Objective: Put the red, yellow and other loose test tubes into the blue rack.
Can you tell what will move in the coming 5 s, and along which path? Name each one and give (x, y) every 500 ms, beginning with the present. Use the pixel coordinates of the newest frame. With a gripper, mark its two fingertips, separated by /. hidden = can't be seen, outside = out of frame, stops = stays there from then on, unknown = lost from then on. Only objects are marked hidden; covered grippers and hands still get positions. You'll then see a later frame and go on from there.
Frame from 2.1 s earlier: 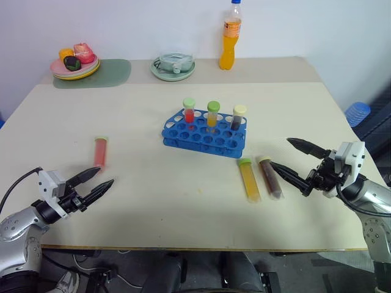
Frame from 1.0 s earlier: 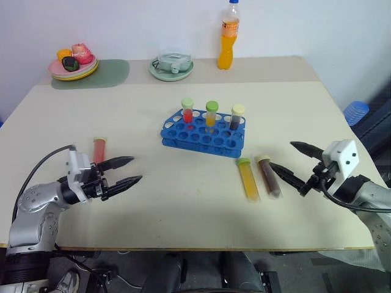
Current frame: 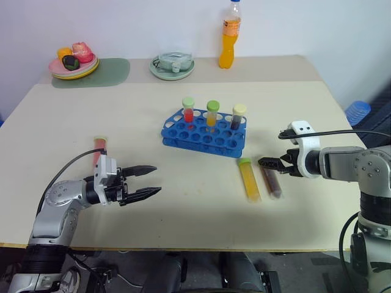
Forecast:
dark brown test tube: (270, 177) (270, 177) (260, 169) (236, 146) (232, 137) (229, 128) (228, 129) (230, 134) stops
yellow test tube: (249, 180) (250, 180) (249, 180) (247, 179) (247, 179) (246, 179) (240, 179) (232, 180) stops
left gripper: (157, 168)/(162, 188) (155, 170)/(161, 190) (155, 171)/(161, 191) (156, 169)/(162, 189) (157, 163)/(165, 181) (158, 157)/(168, 173) (160, 155)/(170, 170) (161, 154)/(171, 169) (166, 155)/(175, 171) (169, 159)/(177, 175) (168, 161)/(176, 177)
right gripper: (258, 161)/(279, 158) (259, 168)/(270, 166) (250, 164)/(258, 159) (228, 144)/(237, 134) (225, 133)/(236, 126) (222, 122)/(234, 118) (224, 126)/(240, 118) (230, 136)/(252, 121) (238, 163)/(258, 145) (232, 165)/(252, 155) (225, 166)/(245, 160)

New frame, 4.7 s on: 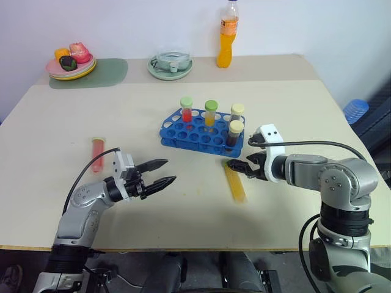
yellow test tube: (235, 181) (233, 180) (230, 176) (216, 158) (201, 140) (197, 125) (200, 122) (201, 121) (203, 124) (205, 130) (206, 133)
left gripper: (169, 161)/(177, 176) (168, 162)/(176, 178) (167, 164)/(176, 179) (165, 164)/(174, 179) (164, 165)/(173, 179) (157, 163)/(167, 177) (151, 159)/(162, 173) (148, 159)/(159, 173) (143, 156)/(154, 168) (139, 152)/(151, 163) (131, 147)/(145, 156)
right gripper: (227, 162)/(246, 157) (224, 168)/(244, 163) (221, 169)/(240, 163) (206, 152)/(222, 145) (191, 135)/(205, 127) (188, 120)/(199, 113) (190, 116)/(202, 110) (192, 114)/(204, 110) (194, 117)/(206, 113) (192, 122)/(212, 113) (192, 138)/(214, 121)

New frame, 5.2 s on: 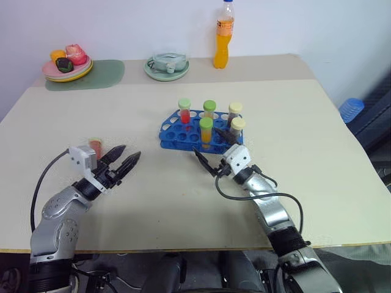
red test tube: (95, 156) (95, 156) (95, 156) (94, 156) (91, 157) (88, 158) (104, 141) (147, 106) (178, 114) (186, 120) (188, 125)
left gripper: (126, 145)/(141, 151) (112, 143)/(126, 147) (103, 143)/(114, 148) (95, 143)/(102, 148) (92, 148)/(100, 152) (91, 149)/(98, 151) (108, 133)/(114, 137) (144, 96)/(156, 100) (174, 104)/(187, 108) (183, 110)/(194, 115) (184, 116)/(197, 120)
right gripper: (193, 147)/(213, 127) (204, 157)/(221, 133) (209, 163)/(221, 135) (213, 169)/(221, 137) (213, 171)/(221, 139) (213, 174)/(220, 141) (216, 174)/(223, 143) (222, 174)/(231, 144) (229, 172)/(242, 143) (231, 170)/(246, 142) (232, 170)/(247, 142)

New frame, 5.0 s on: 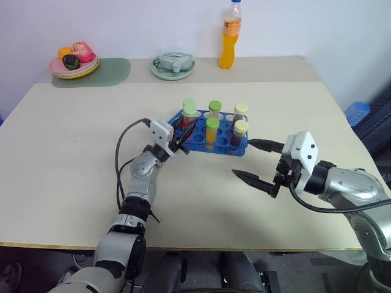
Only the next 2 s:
left gripper: (184, 116)/(197, 120) (181, 116)/(206, 130) (172, 123)/(191, 140) (121, 141)/(141, 158) (97, 154)/(117, 170)
right gripper: (232, 170)/(247, 142) (232, 170)/(246, 142) (235, 163)/(252, 139) (250, 172)/(268, 152) (266, 179)/(287, 161)

